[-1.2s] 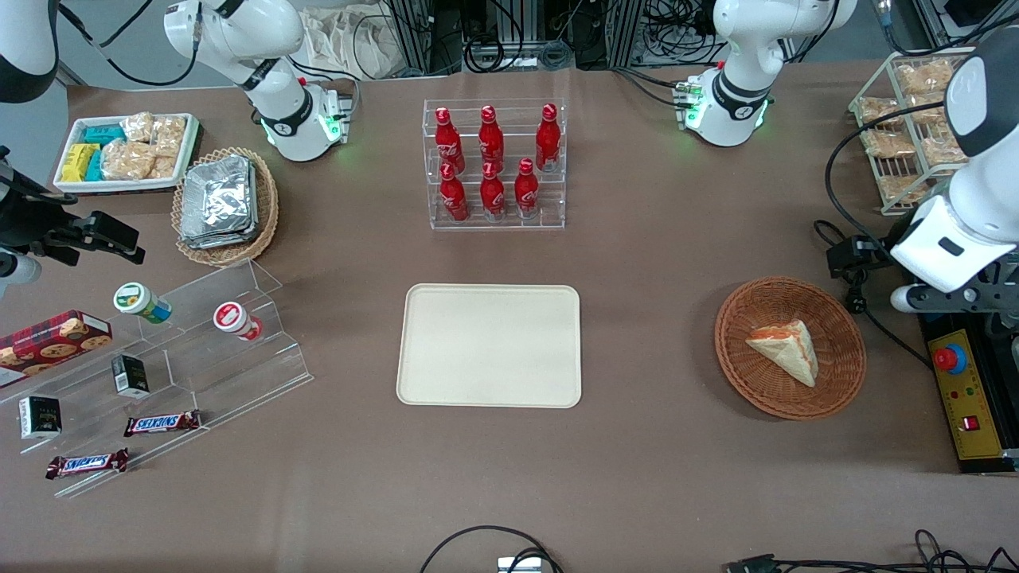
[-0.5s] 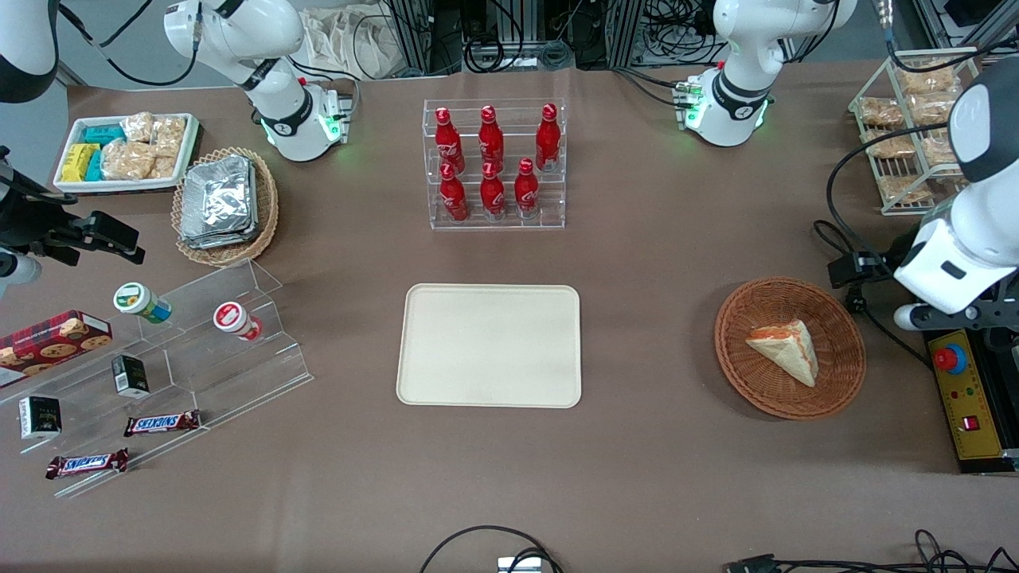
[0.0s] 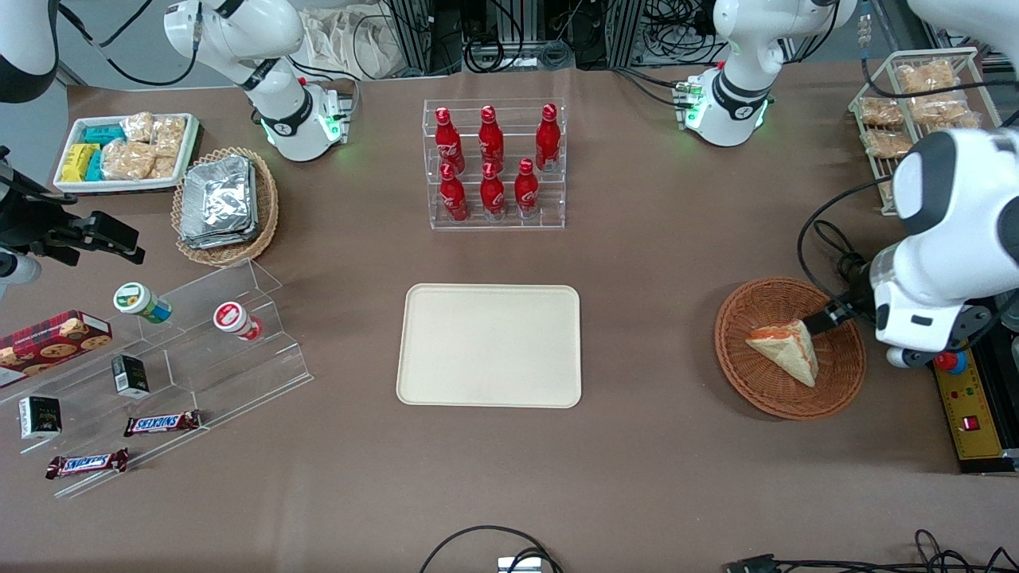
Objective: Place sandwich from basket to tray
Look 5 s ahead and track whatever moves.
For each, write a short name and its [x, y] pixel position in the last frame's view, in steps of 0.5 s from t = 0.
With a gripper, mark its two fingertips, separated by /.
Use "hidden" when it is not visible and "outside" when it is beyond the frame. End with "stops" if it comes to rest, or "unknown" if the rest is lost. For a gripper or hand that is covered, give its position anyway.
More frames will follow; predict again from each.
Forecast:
triangular sandwich: [787, 349] [787, 349] [787, 349] [787, 349] [787, 348] [786, 344] [735, 336] hidden hidden hidden [554, 350]
gripper: [811, 322]/[854, 293] [803, 339]/[831, 303] [794, 350]/[818, 315] [781, 354]/[803, 320] [784, 348]/[793, 335] [788, 334]/[794, 328] [731, 326]/[739, 320] [602, 327]/[611, 325] [574, 341]/[582, 339] [558, 337]/[566, 336] [543, 338]/[573, 337]

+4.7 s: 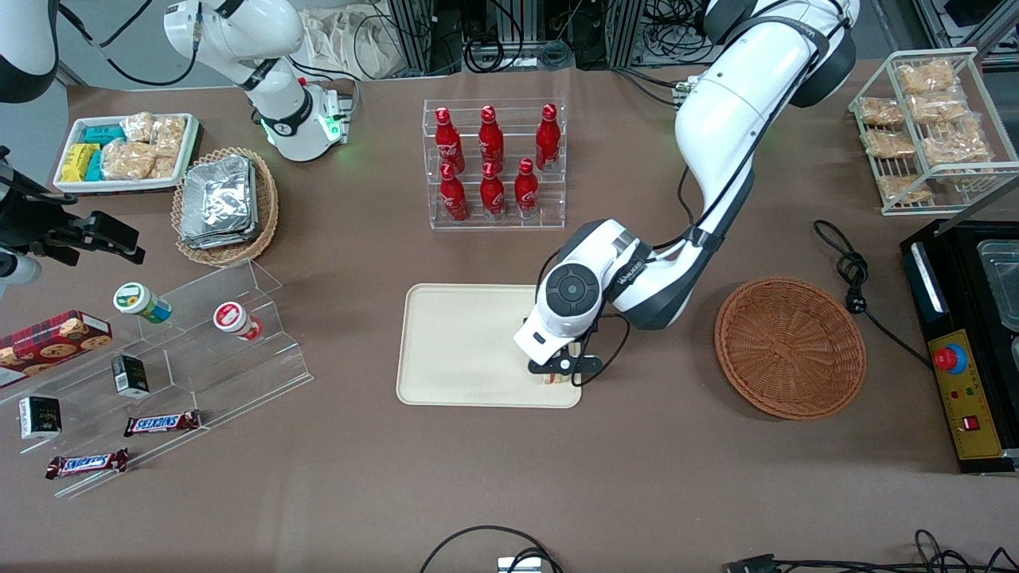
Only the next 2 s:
gripper: [551, 335]/[566, 334] [542, 329]/[588, 328] [598, 277]/[650, 272] [682, 246]/[740, 241] [798, 273]/[856, 260]

